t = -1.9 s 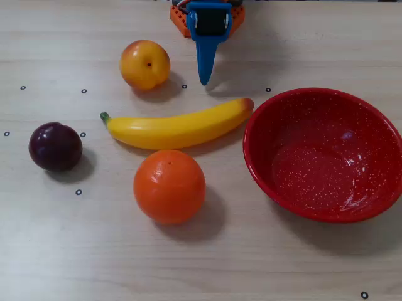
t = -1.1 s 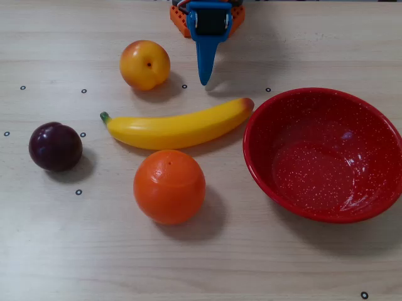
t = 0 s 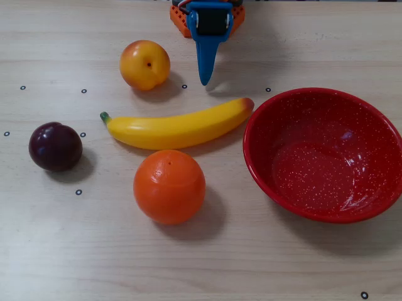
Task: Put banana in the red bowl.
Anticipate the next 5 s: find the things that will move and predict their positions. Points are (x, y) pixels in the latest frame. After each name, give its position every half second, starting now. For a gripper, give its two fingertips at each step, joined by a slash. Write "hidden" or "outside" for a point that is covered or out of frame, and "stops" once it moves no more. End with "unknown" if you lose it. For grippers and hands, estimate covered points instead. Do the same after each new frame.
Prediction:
blue robot gripper: (205, 84)/(205, 82) (200, 73)/(201, 71) (190, 64)/(191, 62) (179, 67)/(180, 64) (171, 91)/(170, 79) (180, 124)/(173, 92) (181, 140)/(171, 102) (182, 151)/(170, 110) (182, 154)/(171, 113) (182, 156)/(172, 116) (182, 157)/(173, 117)

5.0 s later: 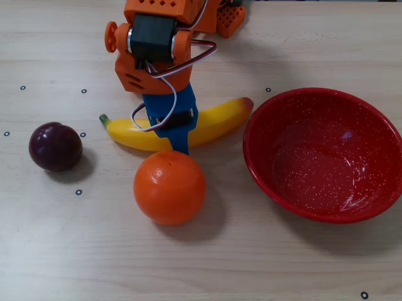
yellow banana: (179, 129) (176, 130) (176, 130) (175, 130) (173, 114) (171, 94) (168, 75) (175, 37) (215, 30) (268, 52) (306, 94)
blue robot gripper: (182, 157)/(173, 117) (182, 153)/(174, 118) (182, 152)/(175, 118) (182, 152)/(175, 118) (182, 138)/(175, 104) (181, 121)/(177, 87) (180, 104)/(178, 70) (188, 63)/(186, 36) (242, 51)/(226, 27) (311, 68)/(277, 42) (353, 108)/(309, 77)

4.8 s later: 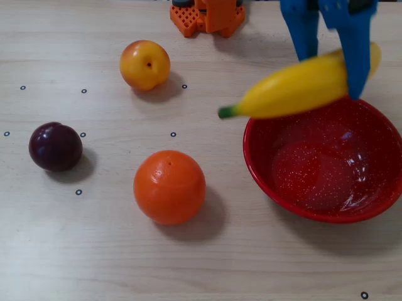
yellow banana: (305, 85) (307, 109) (310, 134) (317, 143) (333, 142) (336, 135) stops
blue robot gripper: (355, 98)/(310, 66) (350, 123)/(307, 92) (345, 147)/(304, 118) (341, 169)/(296, 137) (348, 180)/(291, 148) (340, 176)/(294, 150) (299, 136)/(279, 125) (252, 98)/(248, 96) (214, 78)/(212, 75) (206, 75)/(205, 73) (205, 87)/(205, 85)

